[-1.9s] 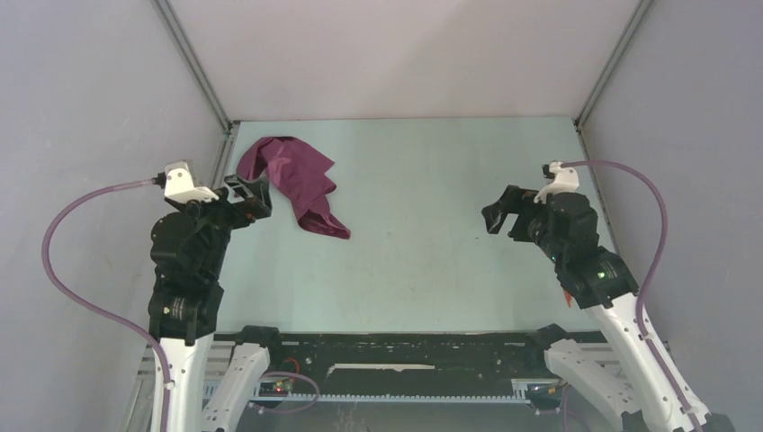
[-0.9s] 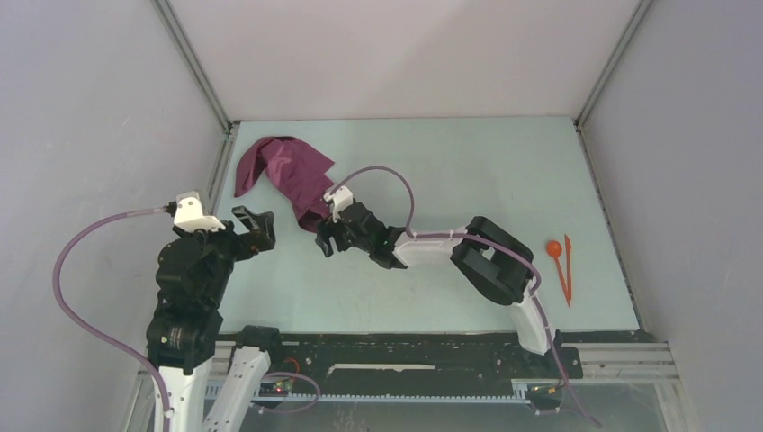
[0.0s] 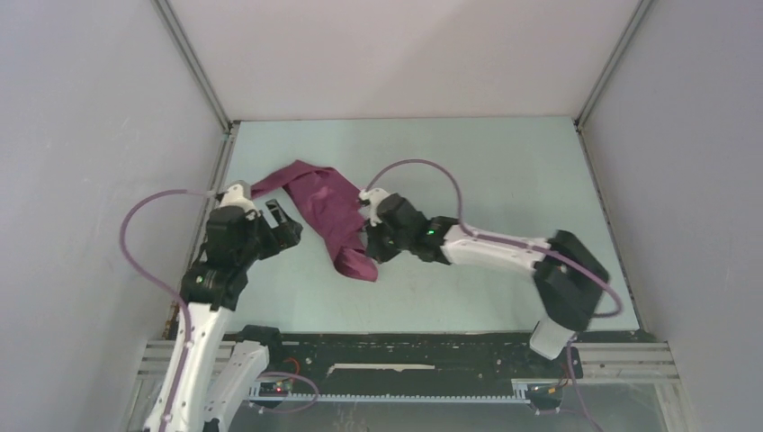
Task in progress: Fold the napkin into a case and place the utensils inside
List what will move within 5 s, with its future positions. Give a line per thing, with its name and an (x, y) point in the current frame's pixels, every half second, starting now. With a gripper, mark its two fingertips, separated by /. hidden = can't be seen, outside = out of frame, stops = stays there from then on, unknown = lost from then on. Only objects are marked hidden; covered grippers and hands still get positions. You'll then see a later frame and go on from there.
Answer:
maroon cloth napkin: (328, 211) (357, 235) (359, 236) (360, 236) (360, 235) (378, 232) (395, 240) (396, 255) (392, 260) stops
robot's left gripper: (272, 237)/(301, 226) (334, 262)/(359, 258) (369, 256)/(387, 255) (374, 262)/(392, 263) (380, 260)/(385, 261) (360, 227)/(360, 227) (347, 237)/(347, 237) (365, 304)/(365, 304) (350, 321)/(350, 321) (333, 311)/(347, 310) (294, 265)/(324, 249)
robot's right gripper: (368, 253)/(368, 253) (413, 287)/(413, 287) (421, 278)/(421, 278) (422, 280)/(422, 280) (423, 281)/(423, 281) (449, 270)/(449, 270) (468, 245)/(468, 245) (475, 249)/(489, 249) (421, 221)/(439, 223) (410, 199)/(428, 201) (419, 203)/(426, 203)

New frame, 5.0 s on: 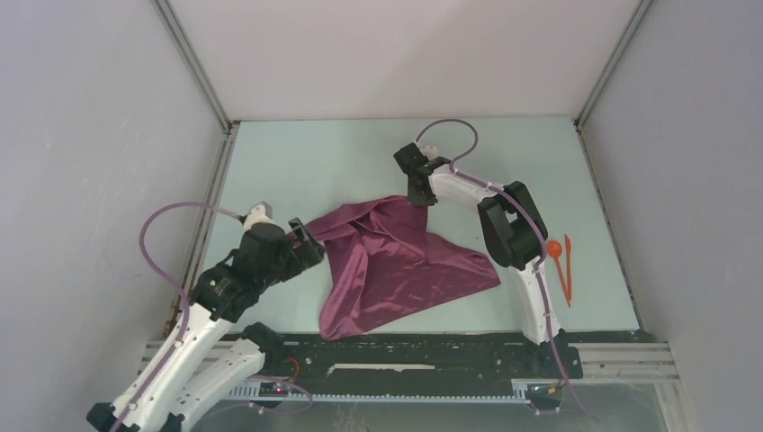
maroon cloth napkin: (387, 263) (387, 262) (387, 261) (387, 261) (387, 260) (387, 259) (387, 258) (384, 241) (392, 220) stops
robot's left gripper: (293, 264)/(323, 248) (288, 250)/(307, 230) (287, 237)/(301, 219) (282, 238)/(298, 216) (285, 240)/(298, 221) (291, 239)/(297, 230) (292, 223)/(292, 223) (304, 160)/(304, 160) (314, 145)/(317, 143) (290, 196)/(316, 179) (284, 283)/(303, 264)
robot's right gripper: (420, 203)/(426, 203) (432, 198)/(432, 198) (435, 200)/(435, 200) (427, 194)/(444, 195) (427, 195)/(441, 195) (428, 198)/(446, 199) (436, 199)/(436, 199) (463, 168)/(463, 168) (475, 129)/(487, 130) (459, 190)/(482, 193) (474, 281)/(491, 289)

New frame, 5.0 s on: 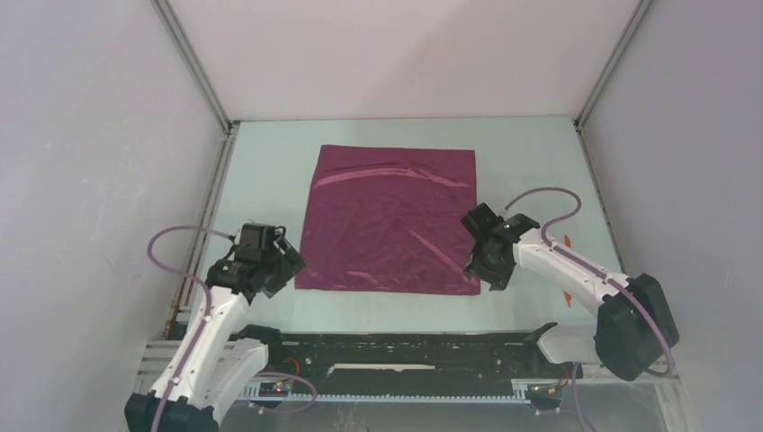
maroon cloth napkin: (391, 222) (391, 222) (391, 222) (391, 222) (391, 222) (391, 222) (391, 222) (392, 223) (388, 210) (360, 234) (394, 235)
robot's left gripper: (284, 282)/(304, 264) (287, 293)/(303, 273) (285, 293)/(301, 273) (283, 296)/(303, 271) (295, 300)/(307, 285) (292, 294)/(303, 279) (294, 295)/(303, 284) (300, 286)/(300, 286) (292, 244)/(292, 244) (229, 190)/(229, 190) (271, 128)/(271, 128)
robot's right gripper: (473, 279)/(491, 288) (474, 287)/(488, 295) (473, 288)/(485, 297) (473, 289)/(477, 292) (474, 290)/(474, 290) (476, 291)/(476, 291) (477, 290)/(477, 290) (478, 289)/(478, 289) (476, 257)/(476, 257) (503, 214)/(503, 214) (517, 130)/(517, 130)

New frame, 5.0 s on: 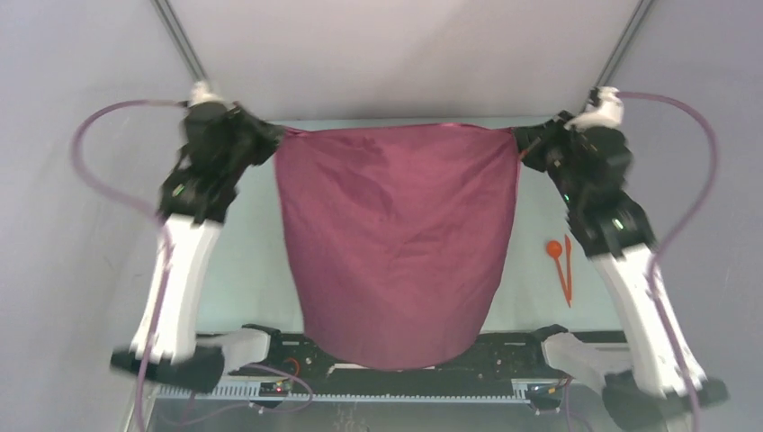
maroon cloth napkin: (397, 235) (398, 237) (400, 240) (401, 243) (401, 248) (402, 253) (402, 256) stops
robot's left gripper: (281, 128)/(281, 128) (327, 167)/(327, 167) (323, 157)/(323, 157) (317, 257)/(317, 257) (311, 285)/(311, 285) (313, 290)/(313, 290) (313, 293)/(313, 293) (311, 295)/(311, 295) (311, 295)/(311, 295) (310, 295)/(310, 295) (299, 283)/(323, 263)
robot's right gripper: (514, 130)/(514, 130) (476, 163)/(476, 163) (473, 151)/(473, 151) (484, 245)/(484, 245) (493, 274)/(493, 274) (494, 285)/(494, 285) (496, 288)/(496, 288) (495, 289)/(495, 289) (495, 289)/(495, 289) (494, 290)/(496, 291) (471, 268)/(487, 277)

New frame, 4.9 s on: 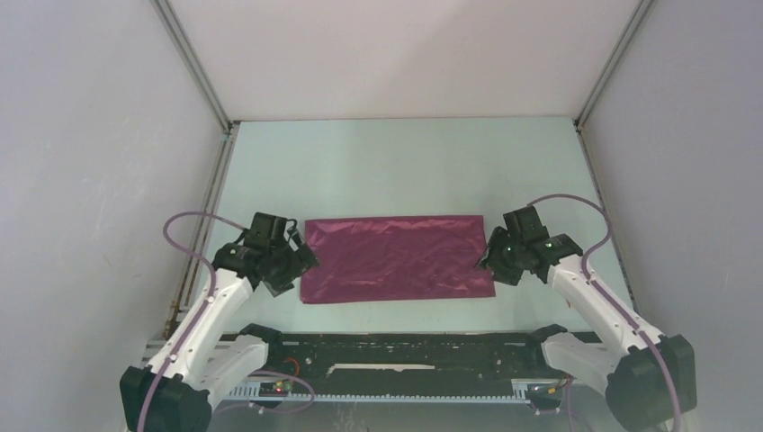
maroon cloth napkin: (397, 259) (399, 260) (402, 262) (402, 263) (402, 263) (402, 260) (402, 260) (402, 260) (403, 262) (425, 258) (438, 252)
robot's left gripper: (294, 285)/(318, 265) (319, 297)/(340, 277) (315, 281)/(338, 263) (317, 286)/(341, 269) (327, 235)/(345, 214) (323, 218)/(346, 201) (319, 244)/(345, 232) (320, 244)/(345, 234) (321, 247)/(346, 236) (321, 249)/(346, 238) (326, 271)/(350, 258)
robot's right gripper: (476, 269)/(491, 278) (470, 281)/(486, 291) (477, 283)/(496, 293) (460, 238)/(478, 245) (455, 217)/(472, 230) (468, 226)/(492, 236) (482, 257)/(504, 261) (478, 263)/(495, 265) (486, 264)/(486, 264) (511, 249)/(511, 249) (520, 231)/(520, 231)

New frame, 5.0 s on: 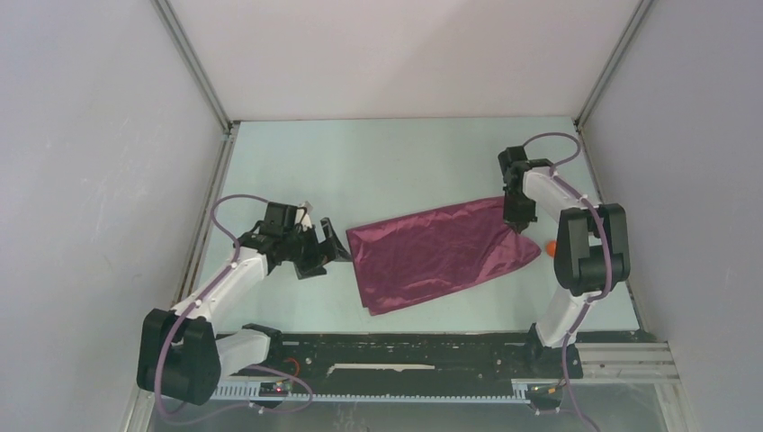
maroon cloth napkin: (439, 252) (428, 256) (417, 260) (406, 264) (398, 264) (397, 262) (397, 261) (397, 260) (397, 260) (398, 259) (392, 243)
robot's left gripper: (326, 271)/(350, 258) (332, 262)/(348, 253) (315, 253)/(330, 242) (313, 256)/(329, 245) (313, 256)/(329, 245) (313, 257)/(329, 246) (311, 263)/(332, 248) (335, 276)/(357, 266) (340, 284)/(353, 277) (338, 267)/(359, 257) (328, 238)/(351, 228)
robot's right gripper: (518, 231)/(518, 231) (479, 230)/(479, 230) (387, 268)/(387, 268) (372, 275)/(372, 275) (367, 275)/(367, 275) (365, 273)/(365, 273) (349, 269)/(372, 270) (447, 292)/(472, 299) (440, 293)/(453, 303) (439, 287)/(444, 293) (442, 260)/(442, 260)

